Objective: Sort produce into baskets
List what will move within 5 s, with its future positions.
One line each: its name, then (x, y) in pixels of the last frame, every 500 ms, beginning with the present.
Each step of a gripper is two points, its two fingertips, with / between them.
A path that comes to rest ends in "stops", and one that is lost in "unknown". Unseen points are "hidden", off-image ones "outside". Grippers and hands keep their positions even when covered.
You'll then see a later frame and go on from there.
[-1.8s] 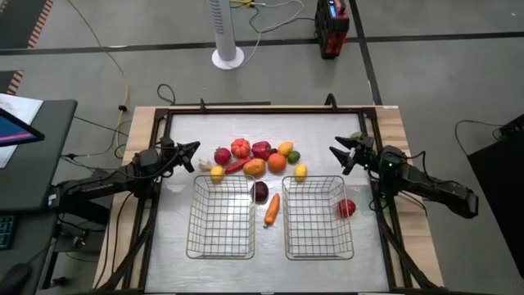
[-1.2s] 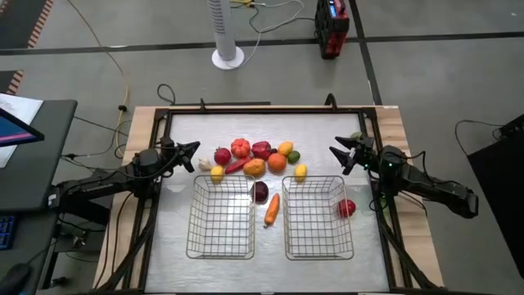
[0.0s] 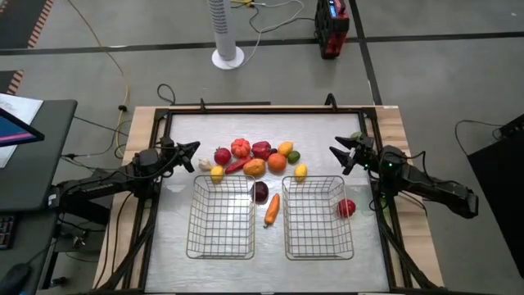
red tomato: (223, 157) (223, 157) (223, 157) (223, 157) (223, 157) (223, 156) (225, 155) (226, 152) (224, 154) (217, 182) (219, 216)
robot's left gripper: (200, 144)/(200, 144) (200, 144)/(200, 144) (200, 143)/(200, 143) (202, 143)/(202, 143) (214, 147)/(215, 147) (217, 148)/(224, 154) (220, 155)/(229, 163) (223, 152)/(231, 160) (225, 149)/(227, 162) (222, 175)/(216, 191) (220, 186)/(215, 206)
robot's right gripper: (329, 147)/(335, 138) (329, 147)/(335, 138) (330, 146)/(336, 137) (337, 135)/(336, 135) (336, 126)/(337, 127) (311, 125)/(320, 120) (299, 132)/(308, 124) stops

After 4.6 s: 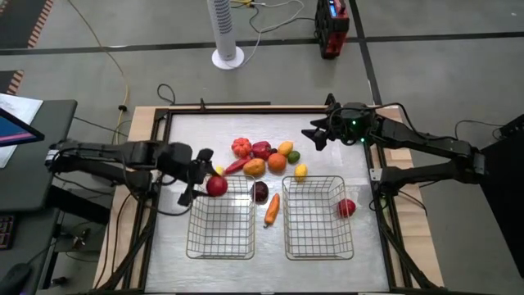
red tomato: (216, 186) (219, 221) (213, 240) (215, 244) (215, 244) (215, 244) (217, 245) (218, 245) stops
white garlic bulb: hidden hidden (205, 165) (205, 165) (205, 166) (205, 167) (215, 160) (227, 150) (253, 166) (287, 180) (307, 184)
robot's left gripper: (222, 180)/(216, 195) (220, 182)/(217, 202) (199, 156)/(205, 170) (196, 156)/(200, 166) (206, 157)/(204, 168) (206, 161)/(201, 172) (208, 158)/(207, 165) (223, 142)/(223, 150) (261, 168)/(260, 177) (290, 184)/(290, 193) (307, 180)/(309, 188)
robot's right gripper: (301, 130)/(310, 123) (299, 133)/(308, 125) (299, 133)/(308, 126) (299, 132)/(307, 125) (299, 131)/(307, 124) (299, 130)/(308, 123) (299, 129)/(308, 122) (297, 135)/(305, 128) (302, 142)/(310, 136) (309, 139)/(316, 135) (319, 143)/(323, 135)

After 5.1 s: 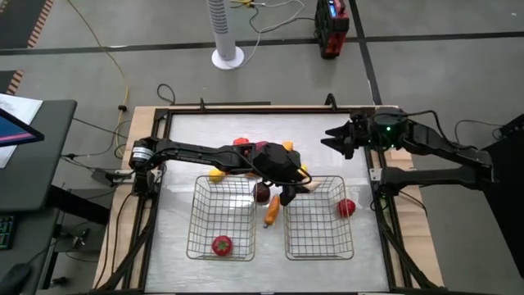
white garlic bulb: (311, 185) (312, 184) (312, 199) (312, 213) (312, 225) (312, 225) (312, 225) (312, 225) (312, 228) (312, 232) (312, 235)
small orange pumpkin: (242, 147) (242, 147) (242, 147) (242, 147) (242, 147) (242, 148) (246, 148) (266, 149) (281, 171) (296, 193) (310, 216)
robot's left gripper: (307, 181)/(309, 189) (307, 178)/(309, 187) (299, 165)/(305, 178) (265, 149)/(268, 158) (239, 130)/(245, 139) (236, 137)/(245, 152) (239, 142)/(246, 154) (264, 143)/(270, 157) (288, 163)/(292, 180) (292, 165)/(298, 183) (267, 146)/(275, 163)
robot's right gripper: (320, 141)/(324, 133) (321, 142)/(324, 133) (321, 143)/(325, 135) (310, 143)/(316, 136) (307, 137)/(313, 131) (307, 140)/(312, 133) (307, 140)/(313, 133) (313, 133)/(318, 127) (314, 132)/(319, 125) (314, 134)/(318, 127) (311, 148)/(318, 140)

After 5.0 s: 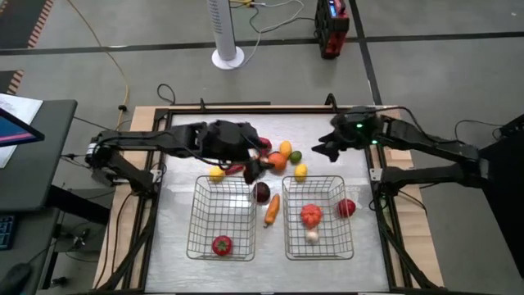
yellow-orange mango: (285, 149) (285, 149) (285, 148) (286, 146) (285, 139) (268, 159) (247, 186) (226, 200) (215, 202) (215, 209) (215, 211)
wire basket: (223, 218) (223, 218) (223, 218) (223, 218) (223, 218) (223, 218) (223, 218) (223, 219) (223, 222) (224, 230) (224, 231)
robot's left gripper: (267, 146)/(275, 163) (230, 140)/(239, 151) (205, 137)/(214, 142) (201, 135)/(211, 140) (201, 133)/(211, 140) (202, 133)/(211, 133) (217, 132)/(224, 132) (212, 153)/(220, 158) (204, 169)/(216, 175) (214, 172)/(226, 179) (218, 169)/(224, 174)
robot's right gripper: (311, 148)/(318, 140) (295, 158)/(304, 149) (278, 147)/(288, 139) (278, 150)/(287, 143) (282, 147)/(288, 141) (265, 154)/(266, 145) (252, 193)/(251, 182) (242, 177)/(248, 161) (245, 141)/(254, 128) (248, 144)/(255, 128) (257, 146)/(263, 130)

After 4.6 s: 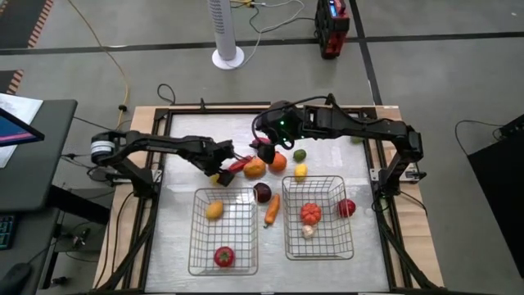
yellow lemon: (217, 176) (219, 167) (228, 172) (229, 199) (235, 206) stops
brown potato: (255, 168) (255, 168) (255, 168) (255, 168) (255, 168) (254, 168) (254, 168) (256, 167) (258, 148) (260, 161) (295, 185)
round orange: (277, 162) (277, 162) (277, 162) (277, 162) (277, 162) (277, 162) (277, 162) (278, 161) (290, 156) (291, 155) hidden
robot's left gripper: (214, 173)/(226, 180) (219, 166)/(225, 171) (235, 162)/(237, 169) (228, 187)/(229, 198) (231, 166)/(238, 180) (222, 157)/(231, 170) (212, 171)/(215, 184) (204, 184)/(206, 198) (200, 170)/(206, 183) (216, 164)/(222, 178) (216, 165)/(220, 181)
robot's right gripper: (250, 145)/(256, 129) (258, 145)/(264, 130) (264, 135)/(273, 121) (263, 137)/(272, 122) (261, 160)/(263, 143) (258, 172)/(255, 155) (252, 176)/(248, 160) (255, 172)/(253, 161) (255, 154)/(255, 141) (257, 166)/(258, 152) (293, 190)/(298, 177)

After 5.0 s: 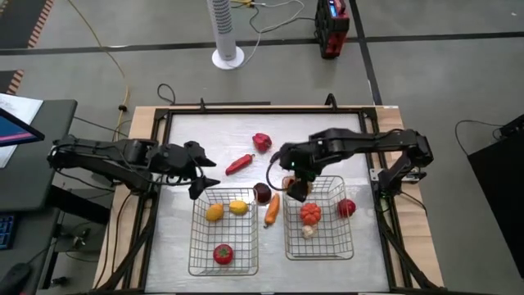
small orange pumpkin: (310, 214) (312, 214) (322, 220) stops
brown potato: (295, 185) (305, 191) (299, 200) (298, 202) (298, 202) (298, 202) (298, 202) (298, 202) (298, 202) (298, 202) (305, 201)
red chili pepper: (239, 165) (239, 165) (239, 165) (239, 165) (236, 162) (236, 156) (228, 171) (241, 179) (273, 180) (297, 184) (296, 195)
robot's left gripper: (216, 165)/(220, 181) (222, 156)/(230, 169) (237, 156)/(245, 167) (243, 153)/(251, 164) (239, 155)/(243, 161) (242, 151)/(245, 155) (237, 158)/(235, 164) (236, 175)/(236, 182) (281, 173)/(281, 180) (301, 177)/(302, 183) (300, 175)/(301, 188)
robot's right gripper: (293, 190)/(298, 177) (303, 195)/(313, 181) (308, 179)/(319, 166) (309, 170)/(319, 157) (310, 169)/(318, 155) (304, 163)/(314, 149) (285, 138)/(294, 126) (277, 133)/(286, 122) (277, 123)/(285, 117) (279, 127)/(285, 122) (279, 128)/(286, 122)

